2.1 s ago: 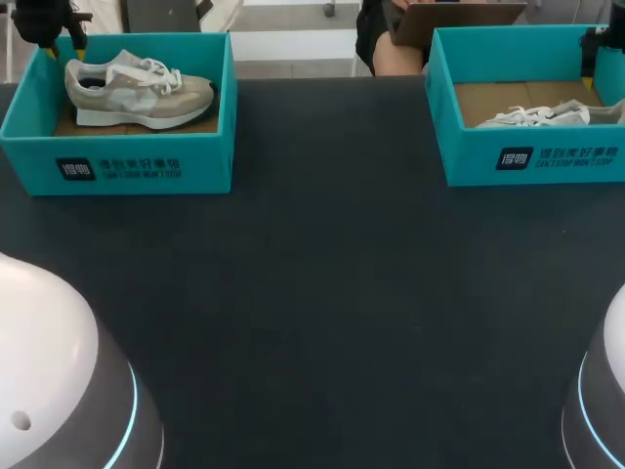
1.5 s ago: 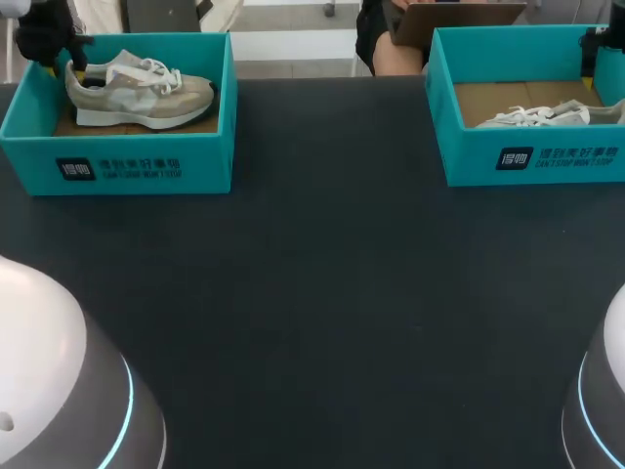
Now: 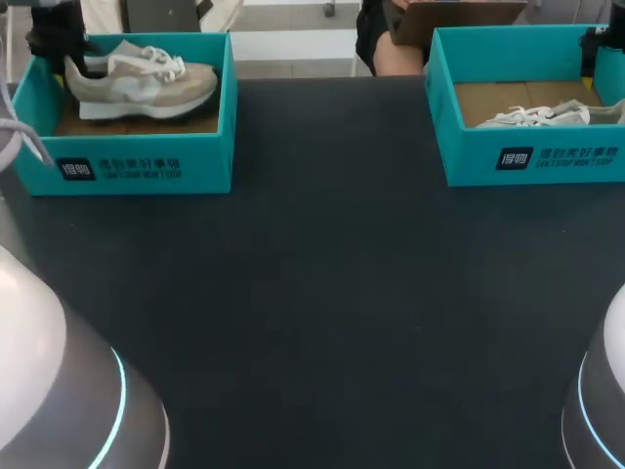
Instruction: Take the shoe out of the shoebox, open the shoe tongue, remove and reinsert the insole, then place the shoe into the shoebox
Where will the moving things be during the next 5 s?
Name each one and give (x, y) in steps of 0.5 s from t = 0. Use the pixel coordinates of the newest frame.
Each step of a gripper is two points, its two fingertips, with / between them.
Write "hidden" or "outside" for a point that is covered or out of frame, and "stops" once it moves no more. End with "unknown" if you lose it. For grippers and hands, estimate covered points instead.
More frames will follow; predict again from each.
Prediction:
beige and white sneaker: (140, 84) (114, 35) (110, 14) (120, 8) (156, 35) (198, 69) (236, 103) (253, 132) (269, 162) (295, 192) (334, 222)
black insole with white logo: (140, 88) hidden hidden hidden hidden hidden hidden hidden hidden (293, 195) (331, 225)
robot's left gripper: (77, 92)/(68, 90) (44, 44)/(34, 42) (36, 22)/(26, 20) (42, 21)/(32, 19) (75, 33)/(65, 31) (112, 72)/(101, 69) (147, 109)/(135, 105) (173, 127)/(161, 122) (171, 130)/(159, 126) (191, 181)/(179, 176) (228, 214)/(215, 209)

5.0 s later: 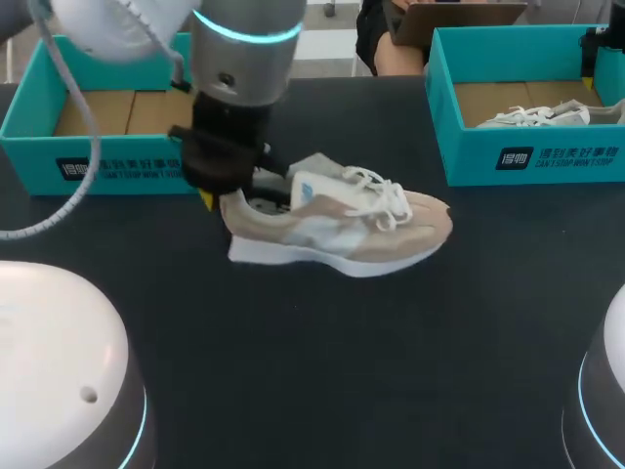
beige and white sneaker: (334, 222) (348, 263) (337, 277) (339, 285) (340, 295) stops
black insole with white logo: (331, 225) (346, 265) (336, 280) (338, 287) (339, 296) stops
robot's left gripper: (228, 214)/(215, 209) (246, 253)/(234, 249) (242, 279)/(231, 276) (256, 287)/(245, 284) (252, 300)/(241, 297) (284, 286)/(238, 279) (260, 253)/(204, 268) (237, 247)/(184, 274) (216, 226)/(173, 266) (187, 224)/(158, 268) (178, 238)/(157, 282)

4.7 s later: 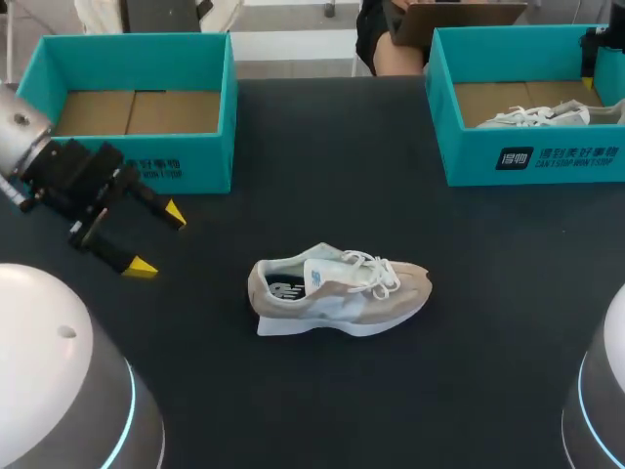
robot's left gripper: (180, 232)/(156, 275) (177, 237)/(159, 280) (204, 262)/(196, 309) (226, 277)/(220, 323) (225, 276)/(219, 322) (236, 282)/(232, 327) (272, 282)/(269, 326) (290, 283)/(290, 327) stops
robot's right gripper: (591, 91)/outside (591, 91)/outside (591, 91)/outside (591, 91)/outside (591, 91)/outside (591, 91)/outside (591, 91)/outside (591, 91)/outside (591, 91)/outside (591, 91)/outside (551, 102)/(605, 106)

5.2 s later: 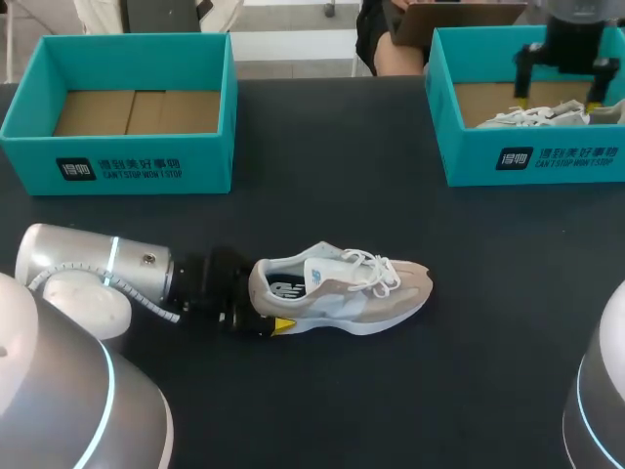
robot's right gripper: (522, 115)/(577, 119) (436, 152)/(490, 163) (435, 160)/(489, 173) (395, 199)/(450, 215) (339, 245)/(393, 261) (311, 261)/(366, 274) (295, 268)/(349, 273) (298, 281)/(352, 276) (304, 289)/(355, 278) (323, 291)/(370, 275) (345, 274)/(372, 263)

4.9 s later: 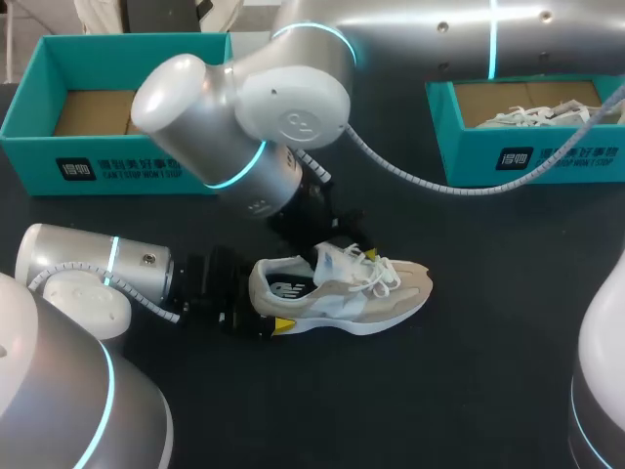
robot's right gripper: (340, 277)/(373, 263) (357, 268)/(359, 268) (394, 267)/(396, 266) (407, 284)/(430, 283) (407, 278)/(459, 275) (361, 221)/(416, 221) (311, 182)/(333, 181) (284, 191)/(284, 191) (284, 188)/(284, 188) (308, 239)/(308, 239) (317, 261)/(317, 261)

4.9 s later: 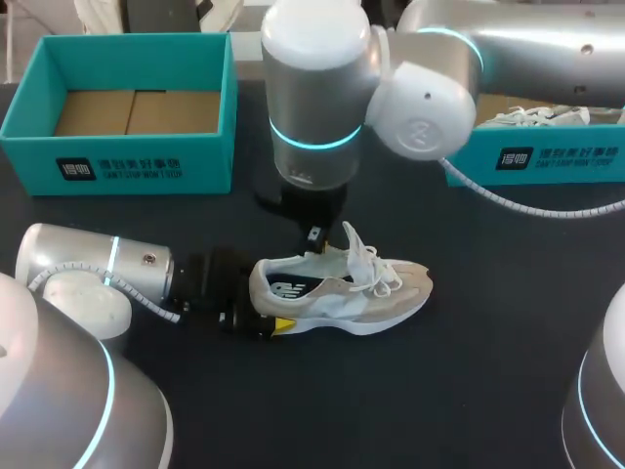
black insole with white logo: (340, 293) (340, 293) (340, 293) (341, 291) (342, 289) (343, 287) (331, 278) (319, 271) (307, 271) stops
robot's right gripper: (317, 257)/(317, 257) (319, 279)/(319, 279) (319, 290)/(321, 282) (312, 297)/(315, 285) (313, 299)/(313, 298) (332, 276)/(332, 275) (336, 260)/(336, 260) (300, 253)/(300, 252) (288, 256)/(289, 252) (284, 256)/(283, 246) (267, 264)/(267, 254)

